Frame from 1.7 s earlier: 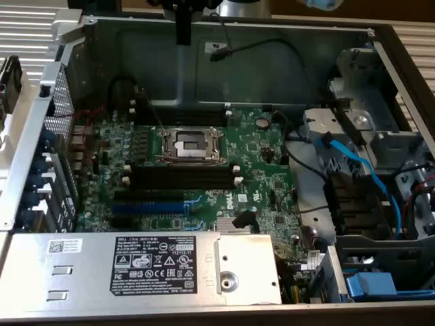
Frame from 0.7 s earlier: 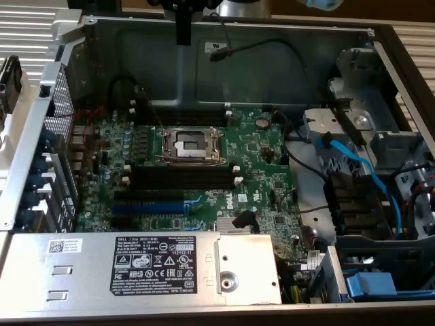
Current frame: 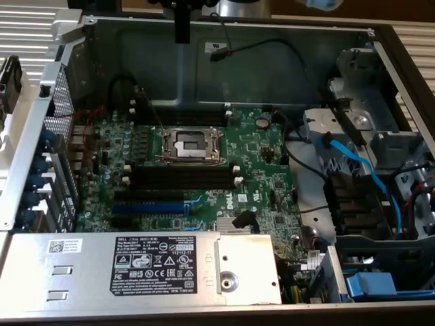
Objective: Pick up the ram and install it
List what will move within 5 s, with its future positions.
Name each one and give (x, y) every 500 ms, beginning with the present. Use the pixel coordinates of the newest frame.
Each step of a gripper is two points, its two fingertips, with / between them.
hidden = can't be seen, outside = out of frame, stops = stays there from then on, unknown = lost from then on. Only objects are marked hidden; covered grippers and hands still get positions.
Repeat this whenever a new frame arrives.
gripper: (181, 37)/(181, 37) (174, 39)/(174, 39) (167, 41)/(167, 41) (160, 40)/(159, 40) (148, 39)/(148, 39) (133, 38)/(132, 38) (113, 37)/(113, 37) (94, 36)/(94, 36) (70, 35)/(70, 35) (46, 32)/(46, 32) (22, 27)/(21, 27)

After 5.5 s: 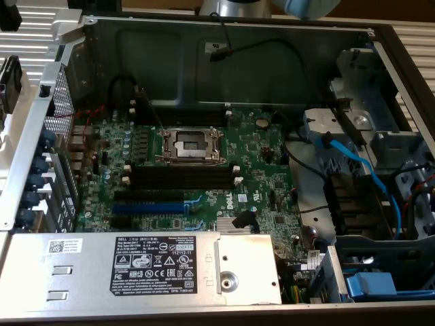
gripper: (9, 26)/(8, 26) outside outside outside outside outside outside outside outside outside outside

